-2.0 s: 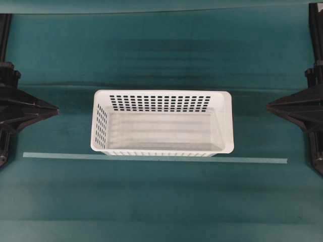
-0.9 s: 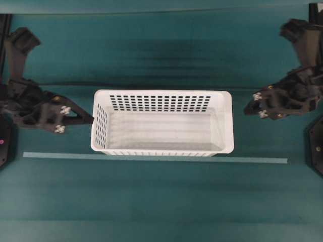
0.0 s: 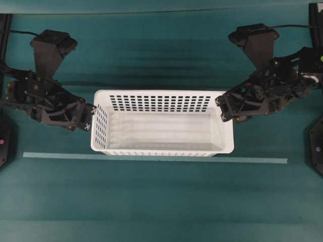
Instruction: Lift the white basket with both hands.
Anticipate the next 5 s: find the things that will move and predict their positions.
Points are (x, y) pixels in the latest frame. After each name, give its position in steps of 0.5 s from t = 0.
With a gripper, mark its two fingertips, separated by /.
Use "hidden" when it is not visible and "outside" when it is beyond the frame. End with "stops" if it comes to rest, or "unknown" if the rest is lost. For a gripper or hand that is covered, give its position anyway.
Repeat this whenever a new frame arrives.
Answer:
white perforated plastic basket: (162, 124) (162, 124) (162, 124) (162, 124) (162, 124) (162, 123) (163, 120) (163, 109) (163, 98) (164, 87) (165, 78)
robot's left gripper: (90, 117)/(99, 121) (82, 116)/(110, 125) (87, 124)/(115, 131) (92, 128)/(120, 133) (101, 128)/(121, 131) (107, 129)/(115, 131) (108, 127)/(114, 128) (101, 117)/(108, 118) (98, 107)/(106, 108) (88, 96)/(97, 97) (88, 88)/(97, 89)
robot's right gripper: (220, 117)/(238, 111) (212, 118)/(243, 115) (201, 127)/(232, 125) (198, 130)/(229, 129) (206, 132)/(226, 132) (211, 132)/(218, 132) (211, 129)/(219, 129) (216, 120)/(224, 120) (220, 111)/(229, 111) (223, 103)/(231, 103) (229, 93)/(238, 93)

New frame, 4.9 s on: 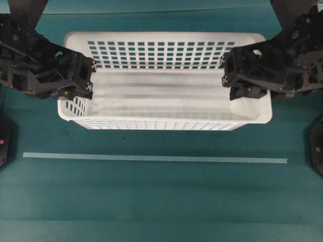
white perforated plastic basket: (165, 81) (166, 70) (168, 69) (169, 68) (170, 76) (171, 92) (170, 105) (165, 114) (161, 121) (161, 123) (161, 124)
robot's left gripper: (88, 90)/(97, 91) (84, 82)/(93, 82) (82, 79)/(91, 79) (82, 79)/(91, 80) (89, 93)/(98, 94) (97, 104)/(104, 105) (107, 112)/(112, 113) (108, 121)/(112, 121) (107, 125)/(109, 126) (109, 126)/(111, 127) (109, 130)/(110, 130)
robot's right gripper: (227, 96)/(237, 96) (232, 85)/(242, 86) (237, 81)/(247, 81) (238, 81)/(247, 82) (229, 96)/(239, 97) (226, 109)/(235, 109) (225, 119)/(233, 119) (216, 128)/(223, 128) (210, 135)/(217, 135) stops

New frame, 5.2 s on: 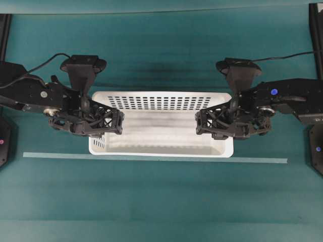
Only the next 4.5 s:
robot's left gripper: (109, 130)/(110, 130) (109, 134)/(110, 134) (110, 131)/(111, 131) (110, 129)/(111, 129) (110, 129)/(111, 129) (104, 127)/(125, 129) (102, 126)/(126, 129) (94, 120)/(121, 122) (79, 107)/(102, 110) unknown
robot's right gripper: (209, 135)/(216, 135) (211, 136)/(218, 136) (211, 136)/(218, 136) (210, 135)/(218, 135) (208, 134)/(215, 134) (203, 134)/(220, 134) (199, 134)/(228, 133) (208, 125)/(238, 125) (214, 116)/(237, 108) unknown

